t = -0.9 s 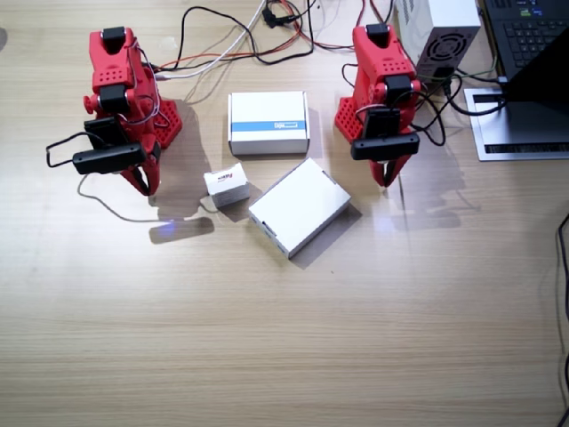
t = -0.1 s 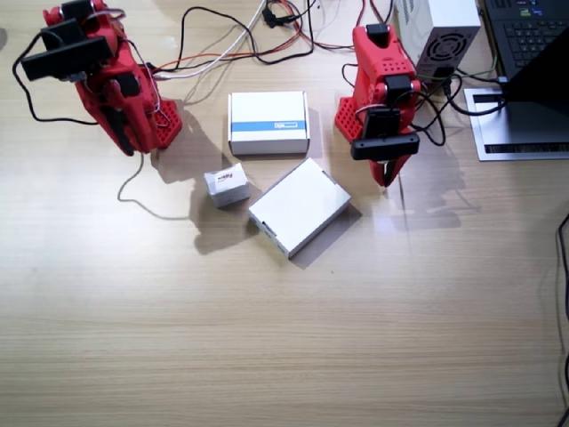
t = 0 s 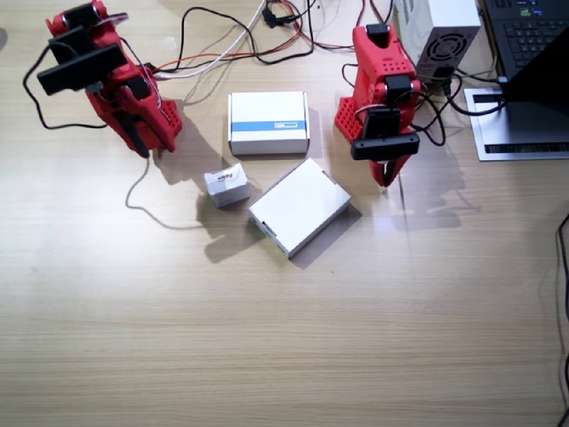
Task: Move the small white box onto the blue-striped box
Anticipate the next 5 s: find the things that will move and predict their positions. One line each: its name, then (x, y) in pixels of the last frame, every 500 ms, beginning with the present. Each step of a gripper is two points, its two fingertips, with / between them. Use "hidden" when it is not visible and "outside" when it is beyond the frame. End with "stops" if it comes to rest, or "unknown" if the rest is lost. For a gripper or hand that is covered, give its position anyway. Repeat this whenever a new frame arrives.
small white box: (228, 185) (228, 185) (228, 185) (228, 185) (256, 187) (287, 182) (302, 173) (302, 173) (298, 176) (274, 122) (266, 104)
robot's left gripper: (383, 192)/(383, 192) (382, 192)/(382, 192) (382, 192)/(382, 192) (382, 192)/(382, 192) (382, 192)/(382, 192) (382, 192)/(382, 192) (388, 194)/(408, 188) (315, 158)/(349, 156) (293, 194)/(315, 191) (269, 134)/(286, 136) (257, 110)/(286, 121)
robot's right gripper: (150, 161)/(174, 156) (215, 153)/(246, 166) (212, 169)/(241, 208) (219, 183)/(225, 190) (235, 169)/(245, 172) (289, 179)/(308, 178) (265, 171)/(309, 169) (138, 183)/(169, 200) (132, 183)/(164, 198) (136, 183)/(169, 197) (139, 184)/(170, 198)

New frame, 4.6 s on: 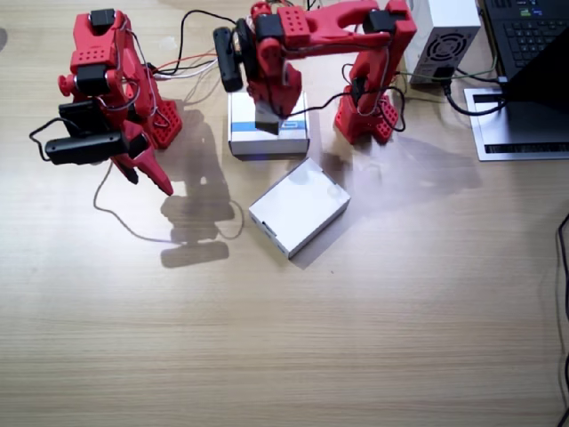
small white box: (269, 108) (266, 103) (263, 98) stops
robot's left gripper: (265, 119)/(282, 123) (261, 111)/(292, 122) (399, 173)/(399, 173) (399, 189)/(400, 189) (388, 192)/(388, 192) stops
robot's right gripper: (136, 183)/(168, 197) (139, 184)/(170, 198) (131, 203)/(132, 203) (132, 199)/(132, 199) (121, 197)/(121, 197) (118, 196)/(118, 196) (127, 198)/(127, 198) stops

